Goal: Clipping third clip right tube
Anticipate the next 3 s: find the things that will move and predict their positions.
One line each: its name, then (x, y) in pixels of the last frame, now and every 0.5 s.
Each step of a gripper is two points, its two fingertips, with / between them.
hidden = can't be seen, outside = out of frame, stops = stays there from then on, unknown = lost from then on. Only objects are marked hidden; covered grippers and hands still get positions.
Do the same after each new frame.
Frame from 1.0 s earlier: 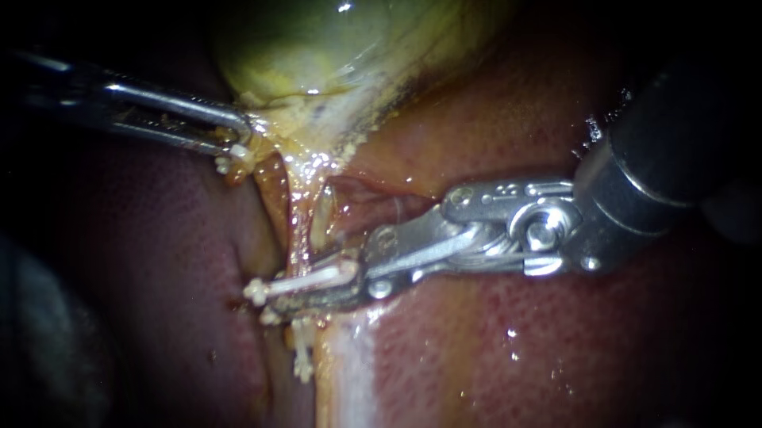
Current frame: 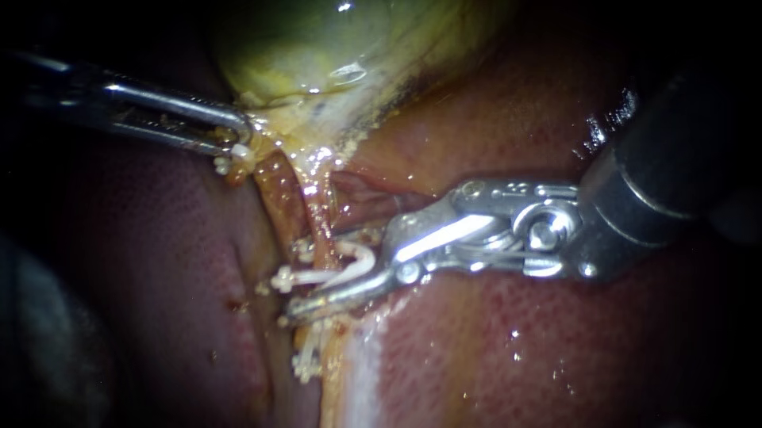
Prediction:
white surgical clip: (324, 270) (325, 256) (312, 260) (312, 248) (311, 236) (311, 225) (313, 219)
white surgical clip: (325, 309) (319, 303) (316, 288) (314, 277) (312, 266) (312, 257) (316, 252)
thin reddish tissue tube: (326, 273) (323, 271) (324, 262) (323, 255) (322, 248) (322, 242) (324, 239)
right gripper: (293, 248)/(282, 319) (286, 229)/(277, 288) (254, 184)/(244, 228) (246, 172)/(238, 208) (237, 160)/(231, 188) (233, 147)/(228, 169) (240, 134)/(237, 153)

